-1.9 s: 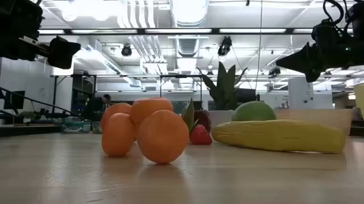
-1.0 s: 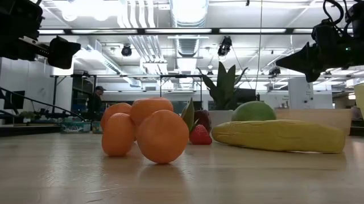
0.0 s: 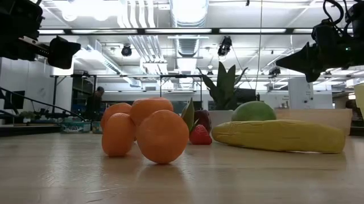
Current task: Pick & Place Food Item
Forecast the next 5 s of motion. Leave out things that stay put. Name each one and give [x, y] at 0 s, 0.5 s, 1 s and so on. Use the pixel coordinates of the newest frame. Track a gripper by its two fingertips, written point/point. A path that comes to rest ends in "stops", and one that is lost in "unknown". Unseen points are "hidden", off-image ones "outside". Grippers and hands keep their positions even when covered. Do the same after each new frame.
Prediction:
robot's left gripper: [79, 46]/[37, 27] [79, 46]/[37, 27] [79, 47]/[37, 26] [67, 53]/[24, 23] [82, 22]/outside [32, 18]/outside outside outside outside outside outside

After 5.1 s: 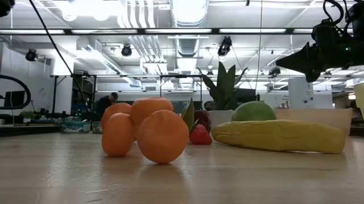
green water bottle: hidden hidden hidden hidden [30, 22] [130, 2] [188, 1] [211, 9] [214, 38] [203, 70] [194, 87]
robot's left gripper: outside outside outside outside outside outside outside outside [198, 26]/[202, 17] [194, 55]/[200, 49] [175, 77]/[181, 73]

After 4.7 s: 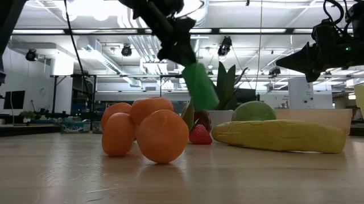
green water bottle: [198, 83] [190, 89] [182, 95] [174, 101] stops
robot's left gripper: [187, 67]/[193, 62] [171, 81]/[177, 77] [167, 84]/[173, 79] [169, 84]/[174, 79] [170, 84]/[176, 76] [174, 74]/[181, 65] [169, 31]/[174, 18] [132, 13]/[133, 1] [125, 14]/[126, 1] [126, 15]/[127, 2] [125, 35]/[126, 24]

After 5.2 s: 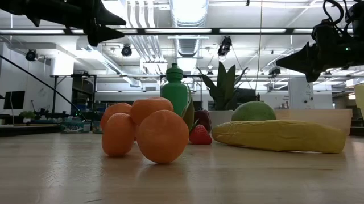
robot's left gripper: [125, 35]/[126, 23] [123, 43]/[124, 32] [117, 57]/[118, 46] [111, 65]/[112, 56] stops
robot's right gripper: [276, 63]/[276, 63] [276, 63]/[276, 63] [281, 21]/[281, 21] [241, 23]/[241, 23] [204, 38]/[204, 38] [190, 46]/[190, 46] [180, 36]/[182, 41] [173, 52]/[177, 60] [169, 57]/[173, 64] [171, 67]/[176, 74] [171, 70]/[176, 77]

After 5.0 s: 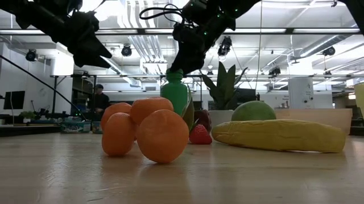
green water bottle: [175, 101] [175, 101] [176, 101] [180, 97] [207, 75] [254, 58] [273, 67] [279, 85] [281, 92] [282, 98] [283, 102]
robot's right gripper: [171, 70]/[176, 77] [169, 72]/[173, 77] [170, 73]/[173, 77] [173, 68]/[176, 72] [203, 45]/[206, 49] [248, 28]/[253, 32] [265, 46]/[274, 45] [270, 67]/[280, 66] [272, 71]/[283, 70] [273, 83]/[284, 82] [273, 83]/[286, 82]

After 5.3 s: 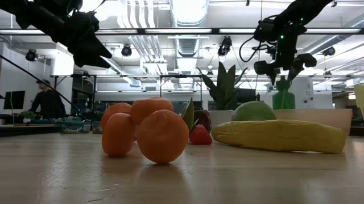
robot's left gripper: [110, 67]/[111, 57] [110, 67]/[111, 57] [110, 67]/[111, 57] [110, 67]/[111, 57] [110, 67]/[111, 57] [110, 67]/[111, 57] [110, 67]/[111, 57] [104, 64]/[109, 44] outside outside outside
robot's right gripper: [273, 84]/[287, 82] [273, 82]/[287, 81] [265, 51]/[277, 52] [256, 26]/[263, 33] [257, 17]/[259, 27] stops

